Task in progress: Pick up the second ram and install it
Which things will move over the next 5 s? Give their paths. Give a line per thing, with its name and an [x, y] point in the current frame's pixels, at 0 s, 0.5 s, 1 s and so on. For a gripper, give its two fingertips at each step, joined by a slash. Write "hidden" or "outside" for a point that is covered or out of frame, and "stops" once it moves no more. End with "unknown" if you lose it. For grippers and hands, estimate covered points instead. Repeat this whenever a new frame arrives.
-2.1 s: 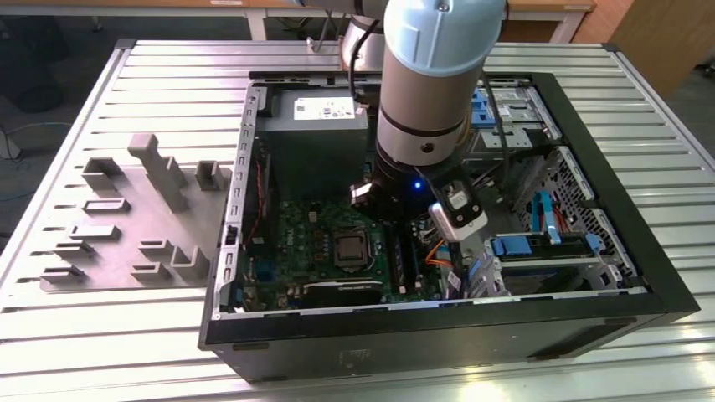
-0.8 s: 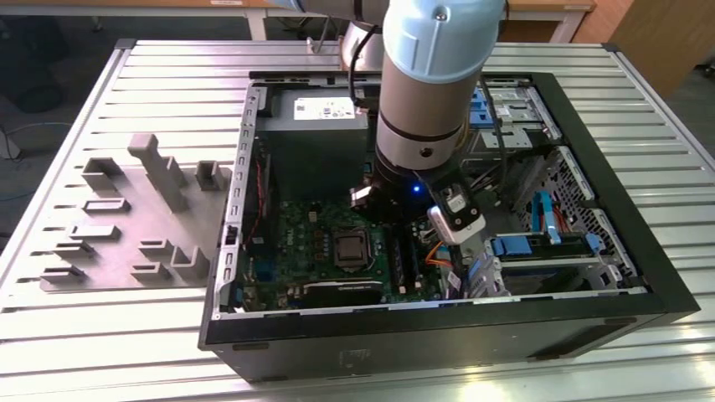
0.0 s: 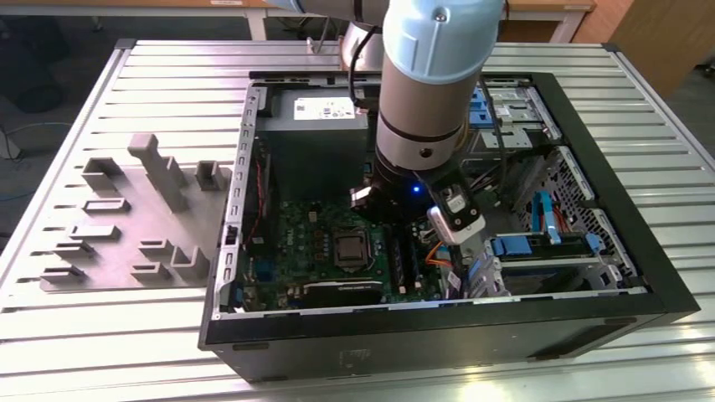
black robot gripper: [393, 242]/[399, 242] [394, 240]/[400, 240] [395, 238]/[400, 238] [396, 235]/[401, 235] [396, 233]/[402, 233] [398, 227]/[403, 227] [400, 219]/[406, 219] stops

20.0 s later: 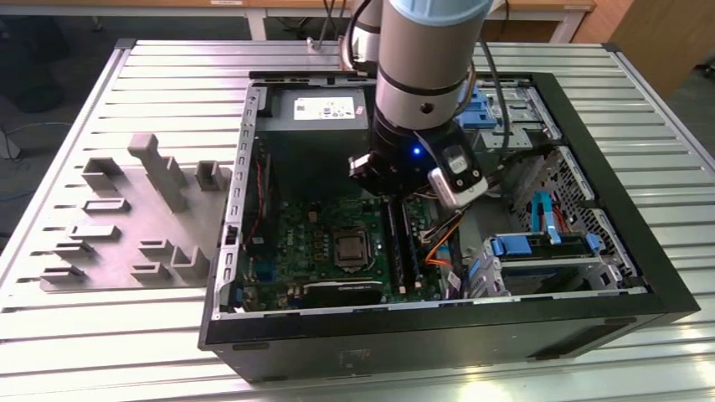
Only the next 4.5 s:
black robot gripper: [393, 211]/[399, 211] [395, 219]/[400, 219] [396, 227]/[402, 227] [398, 235]/[404, 235] [400, 243]/[405, 243] [401, 249]/[406, 249] [401, 254]/[407, 254] stops

